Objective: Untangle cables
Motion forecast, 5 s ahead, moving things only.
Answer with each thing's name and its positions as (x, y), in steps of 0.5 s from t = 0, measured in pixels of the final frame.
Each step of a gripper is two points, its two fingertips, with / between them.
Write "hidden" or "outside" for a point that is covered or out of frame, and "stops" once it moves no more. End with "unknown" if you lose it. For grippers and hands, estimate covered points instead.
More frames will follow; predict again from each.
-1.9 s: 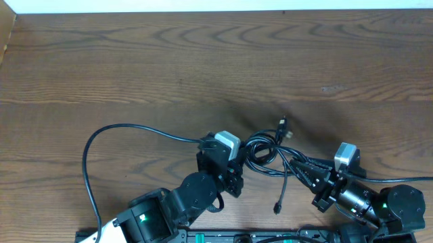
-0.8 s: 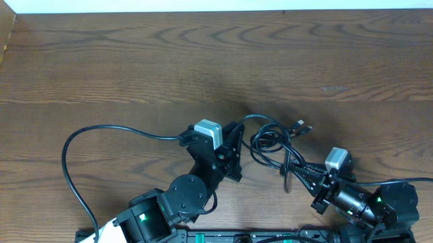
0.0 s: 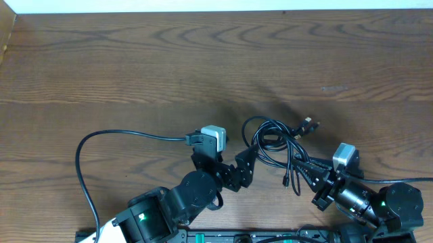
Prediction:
tangled black cables: (277, 144) (278, 145) (278, 146) (271, 152) (278, 168) (290, 174) (296, 173) (298, 171) (300, 169) (297, 172) (282, 165)
robot's left gripper: (238, 139)/(265, 150) (252, 148)/(280, 154) (271, 151)/(272, 151) (276, 144)/(277, 145) (287, 154)/(288, 155) (299, 197)/(300, 199) (300, 213)/(300, 215) (307, 200)/(307, 202) (305, 189)/(305, 191) (300, 184)/(300, 186) (287, 158)/(288, 159)
robot's right gripper: (293, 158)/(293, 158) (292, 160)/(292, 160) (292, 160)/(292, 160) (283, 173)/(304, 145) (285, 167)/(310, 142) (289, 161)/(315, 141) (294, 157)/(321, 145) (297, 155)/(326, 144) (301, 153)/(331, 145) (295, 157)/(324, 142) (289, 165)/(315, 142)

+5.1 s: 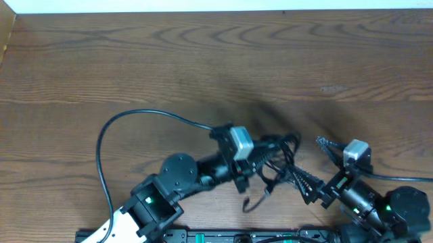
tangled black cables: (278, 162) (258, 148) (267, 189) (276, 195) (294, 174) (304, 180) (306, 187) (310, 183) (309, 181) (313, 165) (314, 165)
robot's left gripper: (281, 147)/(282, 149) (264, 144)/(264, 145) (266, 179)/(266, 180) (275, 194)/(274, 196) (288, 220)/(287, 222) (292, 218)/(292, 220) (269, 198)/(268, 200) (257, 192)/(256, 194) (261, 176)/(261, 179) (265, 138)/(270, 170) (287, 163)/(280, 207)
robot's right gripper: (290, 166)/(317, 141) (301, 174)/(333, 147) (295, 185)/(324, 153) (292, 191)/(320, 155) (310, 167)/(349, 146) (322, 165)/(362, 155) (341, 160)/(384, 163) (355, 159)/(395, 165) (361, 157)/(361, 157) (337, 160)/(337, 160) (319, 164)/(319, 164)

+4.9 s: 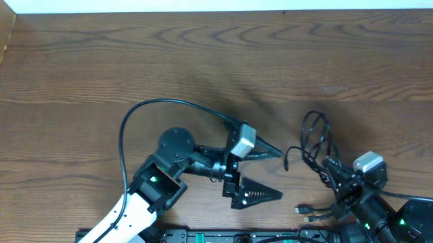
tangled black cables: (321, 159) (290, 188) (287, 187) (273, 196) (270, 192) (278, 187) (288, 182) (279, 178) (262, 174) (244, 153) (236, 139)
robot's left gripper: (284, 160)/(279, 203) (290, 162)/(279, 209) (296, 178)/(278, 224) (294, 204)/(293, 206) (301, 177)/(301, 179) (301, 180)/(301, 182) (305, 199)/(304, 201) (300, 194)/(299, 196) (270, 171)/(270, 173) (258, 118)/(258, 119) (253, 93)/(258, 102)
robot's right gripper: (324, 161)/(324, 161) (303, 179)/(303, 179) (299, 183)/(299, 183) (298, 184)/(298, 184) (293, 194)/(322, 161) (307, 172)/(344, 149) (308, 162)/(346, 141) (338, 142)/(382, 142) (350, 140)/(395, 146) (323, 145)/(363, 142) (314, 152)/(352, 146)

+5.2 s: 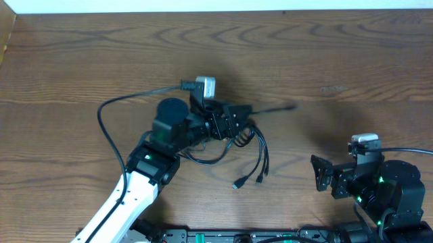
tangled black cables: (235, 138) (229, 128) (228, 128) (228, 128) (227, 128) (226, 127) (224, 126) (223, 125) (222, 124) (221, 123) (237, 123)
robot's left gripper: (234, 103)/(254, 109) (205, 121)/(233, 119) (224, 134)/(251, 137) (237, 150)/(264, 151) (240, 143)/(261, 130) (237, 138)/(251, 129) (234, 140)/(248, 132) (238, 130)/(246, 126) (232, 128)/(241, 122) (234, 123)/(235, 123) (257, 124)/(258, 124)
robot's right gripper: (313, 157)/(350, 151) (312, 160)/(349, 154) (309, 161)/(345, 154) (308, 162)/(343, 154) (308, 163)/(343, 155) (308, 163)/(343, 155) (308, 163)/(343, 155) (308, 163)/(343, 155) (308, 163)/(343, 155) (308, 163)/(343, 155) (301, 171)/(328, 159)

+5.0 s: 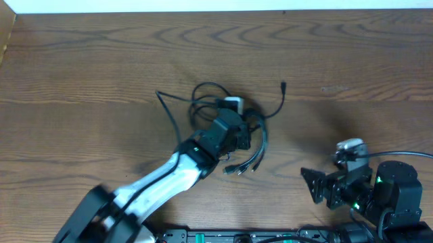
tangled black cables: (237, 123) (262, 138) (267, 155) (271, 156) (276, 158) (283, 160) (286, 157) (286, 161) (286, 161) (282, 148) (284, 139)
robot's left gripper: (257, 124)/(258, 124) (260, 144)/(260, 145) (266, 164)/(267, 165) (270, 172)/(270, 174) (274, 171)/(274, 173) (284, 181)/(284, 183) (286, 166)/(288, 171) (286, 166)/(286, 167) (287, 168)/(287, 170) (283, 158)/(283, 160) (263, 145)/(264, 146)
robot's right gripper: (301, 171)/(328, 159) (292, 178)/(312, 161) (288, 174)/(304, 154) (291, 171)/(300, 157) (288, 172)/(296, 157) (292, 165)/(292, 165) (293, 163)/(293, 163) (289, 170)/(296, 157) (294, 159)/(294, 159) (301, 151)/(301, 151) (317, 144)/(317, 144)

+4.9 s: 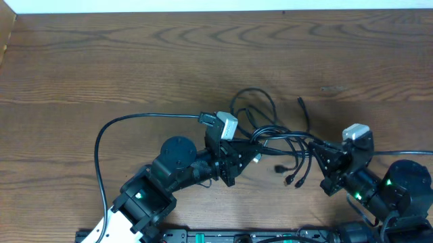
tangled black cables: (279, 138) (306, 144) (321, 154) (304, 150) (293, 160) (288, 169) (287, 171) (287, 169) (291, 164) (293, 158) (295, 156)
robot's left gripper: (264, 146)/(264, 147) (252, 130)/(253, 131) (249, 132)/(252, 134) (258, 147)/(261, 151) (261, 161)/(264, 167) (270, 158)/(273, 167) (279, 171)/(280, 191) (279, 163)/(282, 183) (281, 183)/(283, 188) (278, 183)/(288, 182) (281, 190)/(294, 175)
robot's right gripper: (314, 142)/(314, 142) (338, 159)/(338, 159) (335, 140)/(335, 140) (318, 130)/(318, 130) (302, 140)/(302, 140) (294, 153)/(294, 153) (292, 156)/(292, 156) (294, 153)/(294, 153) (302, 140)/(302, 140) (305, 135)/(305, 135) (307, 132)/(307, 132)

